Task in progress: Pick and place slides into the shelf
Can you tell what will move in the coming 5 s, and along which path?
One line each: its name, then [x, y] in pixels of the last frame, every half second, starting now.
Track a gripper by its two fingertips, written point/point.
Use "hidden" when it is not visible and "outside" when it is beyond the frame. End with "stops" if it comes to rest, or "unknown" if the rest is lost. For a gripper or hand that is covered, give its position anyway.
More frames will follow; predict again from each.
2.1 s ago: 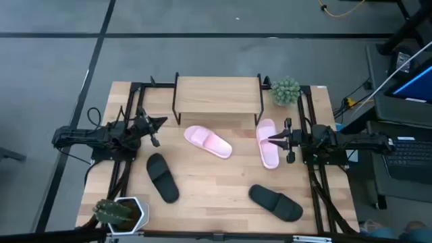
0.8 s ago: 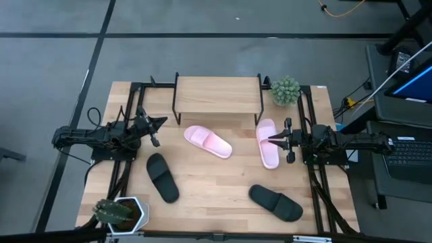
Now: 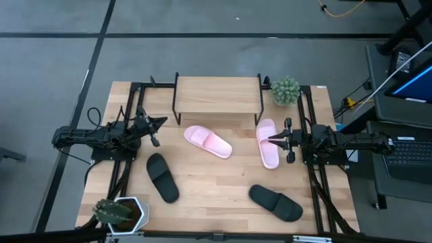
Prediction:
robot's left gripper: [168, 118]/[168, 118] [168, 118]/[168, 118] [168, 118]/[168, 118] [168, 118]/[168, 118] [168, 118]/[168, 118] [168, 119]/[168, 119] [171, 133]/[171, 133] [172, 138]/[172, 138] [175, 134]/[175, 134] [182, 134]/[182, 134] [188, 135]/[188, 135]

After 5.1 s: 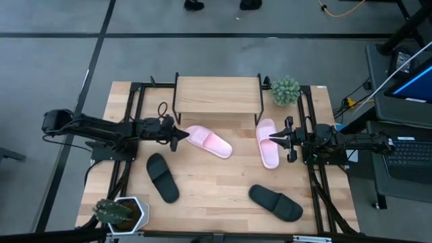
pink slide sandal: [208, 142] [208, 142] [208, 142] [209, 142] [211, 142] [215, 142] [217, 140] [221, 142] [227, 140] [232, 136] [231, 131]
robot's left gripper: [190, 135]/[190, 135] [191, 134]/[192, 136] [188, 133]/[190, 136] [190, 136]/[193, 138] [194, 138]/[196, 141] [200, 141]/[202, 144] [204, 144]/[204, 144] [207, 147]/[207, 147] [207, 144]/[207, 144] [217, 138]/[217, 138] [215, 132]/[215, 132]
robot's right gripper: [269, 139]/[269, 136] [269, 139]/[269, 136] [269, 139]/[269, 136] [269, 139]/[269, 136] [269, 139]/[269, 136] [269, 139]/[269, 136] [269, 140]/[269, 137] [269, 140]/[269, 137] [272, 135]/[272, 132] [263, 134]/[263, 131] [245, 131]/[245, 128]

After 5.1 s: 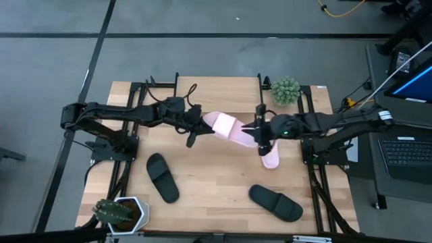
pink slide sandal: [231, 130] [230, 127] [229, 126] [229, 127] [229, 127] [229, 127] [229, 126] [229, 127] [230, 127] [230, 124] [231, 111]
robot's left gripper: [215, 132]/[215, 132] [213, 131]/[213, 131] [213, 129]/[213, 129] [213, 129]/[213, 129] [213, 129]/[213, 129] [213, 129]/[213, 129] [214, 129]/[214, 129] [213, 129]/[213, 129] [214, 123]/[214, 126] [209, 111]/[209, 115] [201, 119]/[201, 119]
robot's right gripper: [241, 130]/[240, 127] [228, 128]/[228, 125] [231, 130]/[230, 128] [231, 132]/[230, 126] [231, 130]/[229, 124] [229, 128]/[227, 123] [227, 127]/[226, 122] [226, 127]/[226, 126] [227, 126]/[227, 126] [230, 120]/[230, 120] [233, 99]/[233, 98]

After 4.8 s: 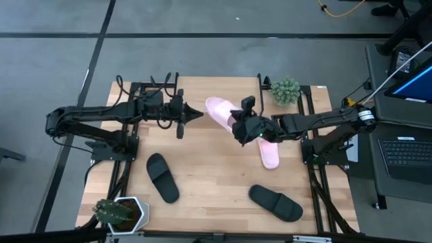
pink slide sandal: [229, 119] [234, 100] [237, 93] [238, 91] [239, 92] [242, 93] [245, 95] stops
robot's left gripper: [203, 115]/[203, 115] [199, 122]/[199, 122] stops
robot's right gripper: [231, 111]/[231, 111] [234, 90]/[234, 90] [239, 81]/[239, 80] [240, 81]/[240, 80] [241, 81]/[241, 81] [242, 83]/[242, 83] [246, 84]/[246, 84] stops

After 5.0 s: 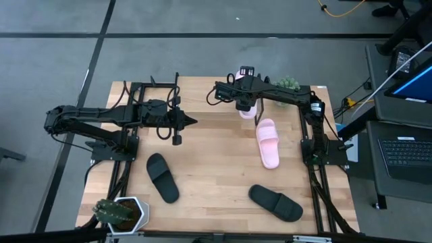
robot's left gripper: [197, 122]/[197, 122] [197, 122]/[197, 122] [197, 122]/[197, 122] [197, 122]/[197, 122] [197, 122]/[197, 122] [197, 122]/[197, 122] [197, 122]/[197, 122] [197, 122]/[197, 122] [197, 122]/[197, 122] [197, 126]/[197, 126] [197, 131]/[197, 131]
robot's right gripper: [246, 84]/[246, 84] [248, 85]/[248, 85] [246, 83]/[246, 83] [247, 85]/[247, 85] [247, 85]/[247, 85] [247, 87]/[247, 84] [247, 89]/[247, 82] [243, 92]/[243, 84] [239, 96]/[242, 88] [247, 123]/[247, 123] [255, 138]/[255, 137]

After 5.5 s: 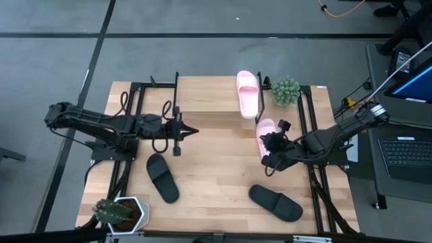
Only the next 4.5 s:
robot's left gripper: [199, 131]/[199, 131] [195, 134]/[195, 134] [189, 137]/[189, 137] stops
robot's right gripper: [260, 138]/[261, 137] [260, 140]/[260, 140] [259, 139]/[259, 138] [261, 139]/[261, 138] [263, 145]/[263, 140] [266, 147]/[266, 141] [267, 144]/[267, 139] [266, 142]/[267, 137] stops

